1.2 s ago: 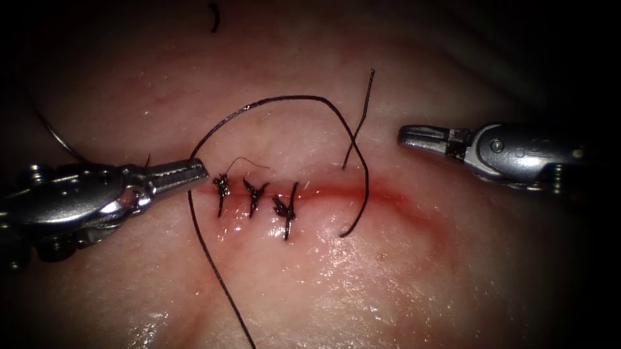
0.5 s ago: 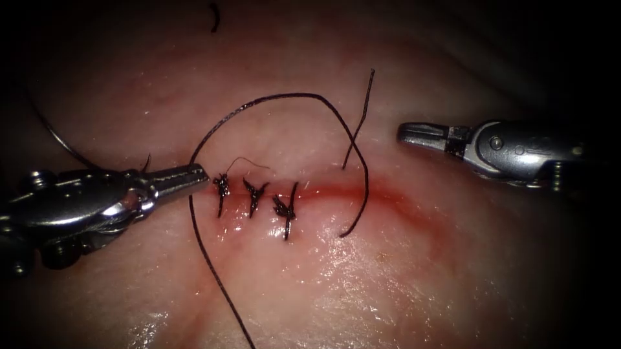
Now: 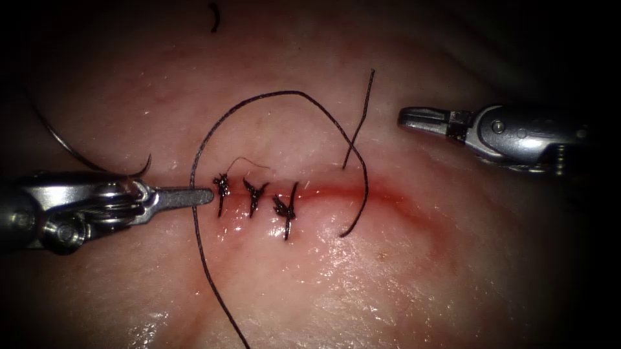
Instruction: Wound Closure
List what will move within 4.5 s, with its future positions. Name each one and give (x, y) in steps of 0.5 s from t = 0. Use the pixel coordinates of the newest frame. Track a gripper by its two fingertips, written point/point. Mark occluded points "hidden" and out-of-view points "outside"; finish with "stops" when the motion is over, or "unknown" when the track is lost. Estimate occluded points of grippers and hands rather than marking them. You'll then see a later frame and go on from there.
black suture thread: (239, 106) (244, 124) (253, 143) (255, 142) (258, 135) (265, 128) (267, 123) (269, 144) (294, 171) (323, 182)
left gripper: (212, 194)/(213, 198) (217, 204)/(216, 215) (218, 216)/(217, 231) (215, 209)/(215, 223) (227, 192)/(227, 207) (242, 166)/(242, 180) (250, 140)/(250, 154) (254, 153)/(254, 167) (278, 195)/(277, 208) (309, 235)/(307, 248)
right gripper: (401, 112)/(399, 122) (397, 108)/(395, 117) (388, 95)/(385, 104) (360, 101)/(358, 110) (319, 134)/(317, 143) (296, 166)/(295, 174) (291, 186)/(291, 194) (302, 176)/(301, 186) (305, 155)/(304, 166) (305, 131)/(303, 142)

